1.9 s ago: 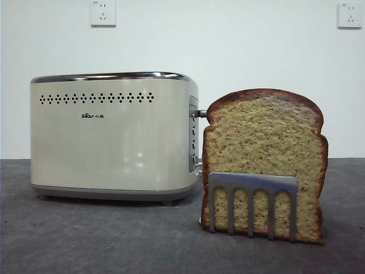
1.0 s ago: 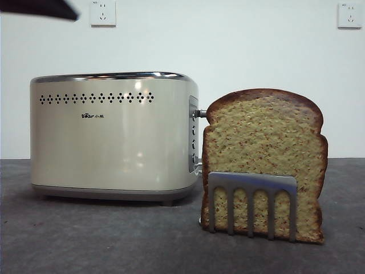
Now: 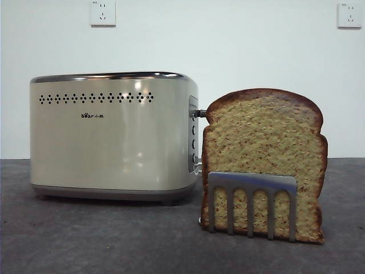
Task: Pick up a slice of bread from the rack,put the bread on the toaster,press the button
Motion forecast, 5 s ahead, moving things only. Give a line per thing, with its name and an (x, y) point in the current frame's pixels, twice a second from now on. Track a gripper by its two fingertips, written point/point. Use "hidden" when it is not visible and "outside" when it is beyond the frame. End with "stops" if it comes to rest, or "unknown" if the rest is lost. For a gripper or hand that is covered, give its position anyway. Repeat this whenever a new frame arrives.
slice of bread: (264, 166) (264, 166) (264, 166) (264, 166) (264, 160) (261, 86) (174, 9) (112, 0) (110, 14) (114, 37) (113, 54)
left gripper: outside (243, 5)/(240, 2) (275, 113)/(266, 106) (261, 120)/(259, 112) (258, 109)/(259, 106) (254, 37)/(255, 34) outside outside outside outside (112, 26)/(114, 24)

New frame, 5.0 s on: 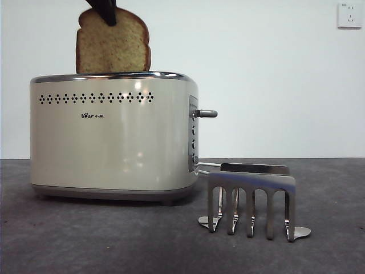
slice of bread: (113, 54) (117, 67) (110, 73) (108, 92) (108, 92) (108, 92) (108, 92) (108, 94) (107, 102) (107, 110) (107, 118)
gray toaster lever: (206, 114) (206, 114) (206, 114) (206, 115) (206, 115) (206, 115) (206, 115) (207, 117) (207, 126) (207, 135) (207, 144)
left gripper: (112, 25)/(114, 23) (118, 39)/(121, 37) (110, 43)/(113, 41) (112, 43)/(122, 39) outside outside outside outside outside outside outside
right gripper: outside outside outside outside outside (241, 55)/(242, 58) (213, 65)/(214, 68) (207, 91)/(209, 93) (207, 113)/(209, 116) (210, 128)/(211, 130) (210, 138)/(212, 140)

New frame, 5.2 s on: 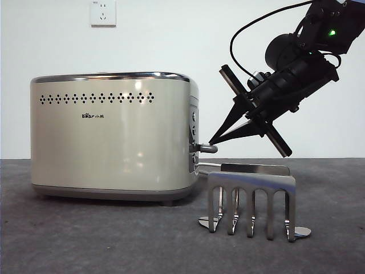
slice of bread: (107, 121) (107, 122) (107, 123) (107, 105) (106, 94) stops
gray toaster lever: (206, 148) (206, 149) (206, 150) (206, 128) (206, 116) stops
right gripper: (209, 142)/(211, 144) (207, 142)/(209, 145) (207, 143)/(208, 146) (212, 145)/(214, 148) (238, 53)/(241, 55) outside outside outside outside outside outside

